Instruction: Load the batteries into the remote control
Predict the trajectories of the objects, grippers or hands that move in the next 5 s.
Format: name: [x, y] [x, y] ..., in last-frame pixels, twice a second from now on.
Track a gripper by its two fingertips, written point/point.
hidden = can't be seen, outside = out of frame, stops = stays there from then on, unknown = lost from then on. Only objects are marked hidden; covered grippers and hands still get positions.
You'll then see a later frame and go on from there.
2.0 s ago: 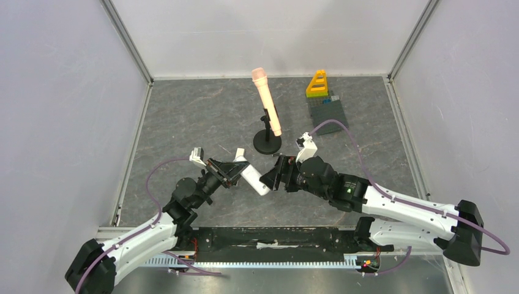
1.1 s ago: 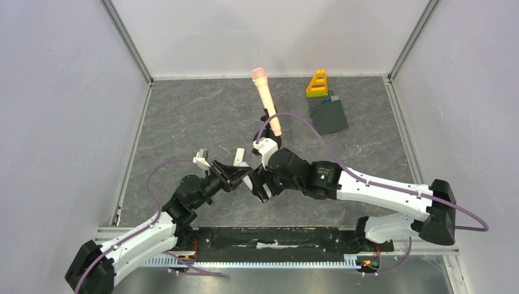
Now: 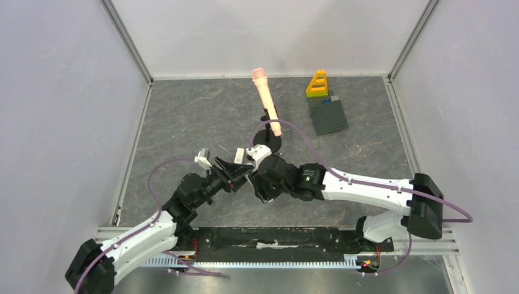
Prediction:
short white remote control: [256, 184] [306, 172] [344, 163] [346, 165] [346, 165] [346, 165] [346, 165] [347, 169] [347, 169] [346, 169] [339, 171]
white battery cover: hidden hidden hidden hidden hidden hidden hidden [339, 172] [339, 172] [337, 173] [328, 178]
robot's right gripper: [258, 192]/[267, 184] [305, 185]/[316, 182] [339, 169]/[351, 171] [340, 169]/[353, 172] [340, 169]/[353, 172] [342, 168]/[353, 170] [342, 168]/[352, 171] [342, 169]/[357, 174] [340, 167]/[360, 171] [340, 167]/[355, 170] [332, 170]/[342, 171]

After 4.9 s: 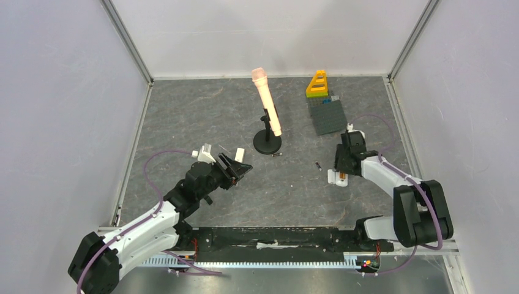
short white remote control: [342, 170] [318, 177] [299, 184] [302, 181] [306, 179] [306, 179] [306, 179] hidden hidden [306, 179] [306, 179]
white battery cover: [331, 176] [308, 182] [289, 178] [293, 186] [299, 193] [299, 193] [299, 193] [299, 193] hidden hidden hidden
small dark battery: [318, 166] [303, 167] [277, 170] stops
robot's left gripper: [243, 173]/[251, 166] [242, 175]/[249, 168] [239, 178]/[247, 170] [239, 181]/[248, 174] [240, 182]/[250, 175] stops
robot's right gripper: [336, 169]/[346, 170] [309, 180]/[319, 178] [293, 187]/[302, 182] [299, 176]/[307, 171] [300, 182]/[314, 173] [294, 185]/[307, 178] [295, 196]/[306, 191] [299, 198]/[305, 195] [301, 190]/[306, 187] [314, 183]/[319, 180] [313, 184]/[317, 181]

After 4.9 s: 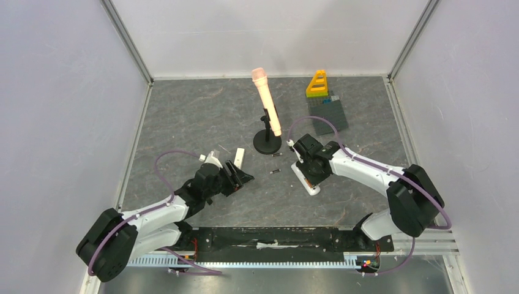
short white remote control: [306, 179] [306, 179] [306, 179] [303, 177] [303, 177] [303, 177] [303, 177] [303, 177] [303, 177] [305, 177] [313, 171]
robot's right gripper: [313, 184]/[318, 181] [311, 185]/[316, 182] [311, 185]/[315, 182] [308, 184]/[312, 181] [306, 184]/[316, 179] [307, 179]/[313, 176] [310, 184]/[312, 183] [304, 182]/[319, 176] [302, 181]/[315, 175] [303, 182]/[313, 178] [307, 178]/[317, 175]

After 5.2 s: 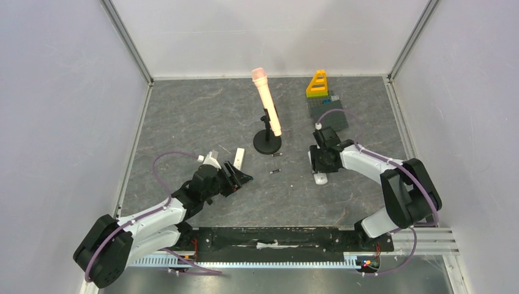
short white remote control: [318, 167] [328, 163] stops
long slim white remote control: [237, 166] [237, 166] [237, 166] [237, 166] [235, 166] [237, 168] [250, 182] [260, 190] [260, 194] stops
white battery cover: [319, 173] [328, 168] [332, 166] [332, 166] [332, 166] hidden hidden hidden hidden hidden hidden
robot's left gripper: [243, 184]/[251, 177] [241, 185]/[250, 179] [233, 182]/[243, 176] [223, 165]/[237, 162] [226, 164]/[240, 162] [235, 163]/[239, 163] [253, 176]/[256, 177] [268, 185]/[268, 186] [267, 191]/[266, 193] [268, 193]/[267, 195] [269, 188]/[268, 193]
robot's right gripper: [315, 172]/[325, 171] [327, 163]/[341, 166] [325, 153]/[347, 158] [313, 152]/[336, 152] [311, 162]/[333, 161] [308, 166]/[328, 164] [285, 181]/[299, 173] [277, 184]/[281, 167] [273, 181]/[275, 163] [270, 182]/[270, 175] [270, 178]/[271, 176]

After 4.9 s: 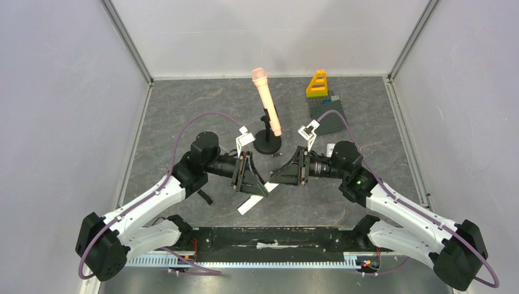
long slim white remote control: [259, 197] [265, 190] [268, 188] [268, 188] [268, 192] [268, 201] [267, 204] [268, 202] [268, 202] [266, 193] [268, 174]
robot's left gripper: [268, 189]/[268, 194] [260, 170]/[267, 178] [263, 174]/[271, 182] [269, 183]/[273, 190] [272, 187]/[274, 190] [273, 200]/[274, 202] [273, 204]/[273, 206] [274, 203]/[274, 205] [274, 202]/[274, 205] [261, 161]/[269, 173] [233, 153]/[243, 159]
robot's right gripper: [270, 179]/[271, 177] [276, 175]/[278, 178] [278, 175]/[281, 179] [278, 173]/[280, 178] [275, 174]/[284, 183] [280, 187]/[288, 176] [282, 197]/[284, 182] [282, 199]/[282, 189] [282, 197]/[282, 194] [280, 191]/[281, 188] [282, 172]/[282, 174]

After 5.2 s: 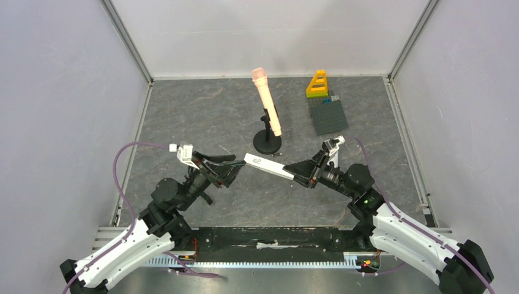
long slim white remote control: [270, 166] [269, 167] [269, 174] [270, 182] [270, 185] [272, 183] [272, 182] [272, 182] [272, 182] [272, 180] [270, 184]
robot's left gripper: [236, 155]/[245, 160] [258, 165]/[263, 172] [258, 165]/[263, 180] [263, 178]/[264, 187] [263, 181]/[263, 189] [262, 178]/[262, 189] [263, 176]/[263, 190] [264, 178]/[264, 186] [265, 179]/[265, 187] [264, 175]/[265, 182] [262, 180]/[262, 187]
robot's right gripper: [284, 168]/[283, 170] [285, 165]/[283, 168] [284, 174]/[282, 178] [285, 179]/[283, 183] [286, 181]/[284, 184] [288, 180]/[285, 183] [287, 179]/[285, 183] [287, 179]/[285, 183] [281, 177]/[278, 183] stops

